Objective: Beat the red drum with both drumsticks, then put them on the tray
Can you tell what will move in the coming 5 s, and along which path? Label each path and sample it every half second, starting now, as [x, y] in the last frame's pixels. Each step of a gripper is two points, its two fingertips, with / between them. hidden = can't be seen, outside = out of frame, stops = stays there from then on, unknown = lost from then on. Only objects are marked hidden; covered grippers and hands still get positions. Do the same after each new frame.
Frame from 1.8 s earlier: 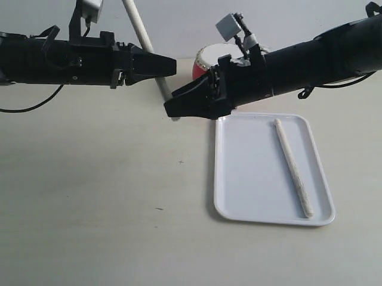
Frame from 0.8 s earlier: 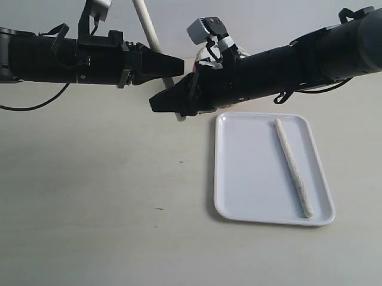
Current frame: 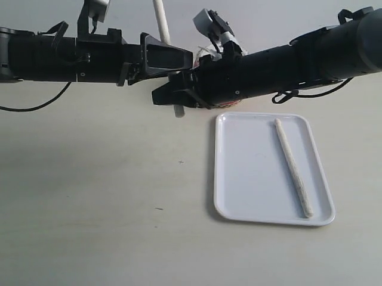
white wooden drumstick: [168, 54] [225, 55] [255, 85] [270, 136] [284, 187] [257, 155] [251, 159] [235, 163] stops
robot's left gripper: [175, 70]/[196, 62] [145, 50]/[145, 50] [81, 6]/[81, 6] outside outside outside outside outside outside outside outside
robot's right gripper: [152, 99]/[157, 99] [212, 102]/[219, 104] [249, 137]/[258, 138] [280, 198]/[289, 199] [280, 234]/[290, 236] [250, 196]/[259, 197] [244, 199]/[253, 201] [237, 195]/[262, 200] [246, 127]/[275, 123] [279, 37]/[290, 33] [283, 32]/[283, 32]

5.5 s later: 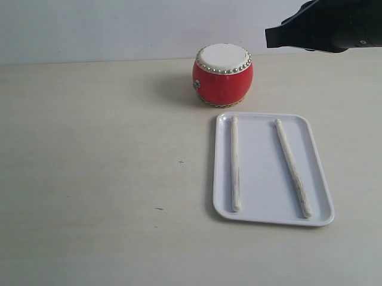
robot's right gripper: [283, 31]/[284, 31] [283, 31]/[284, 31] [283, 31]/[284, 31] [283, 31]/[284, 31] [283, 31]/[284, 31] [283, 31]/[283, 31] [283, 31]/[283, 31] [283, 31]/[283, 31] [283, 31]/[283, 30] [303, 25]/[303, 25] outside

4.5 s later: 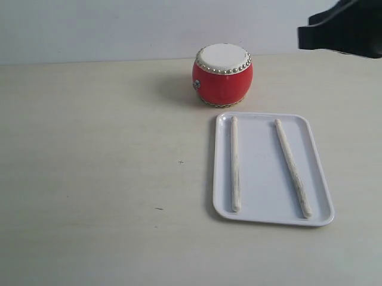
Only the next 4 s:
robot's right gripper: [310, 25]/[310, 25] outside outside outside outside stops

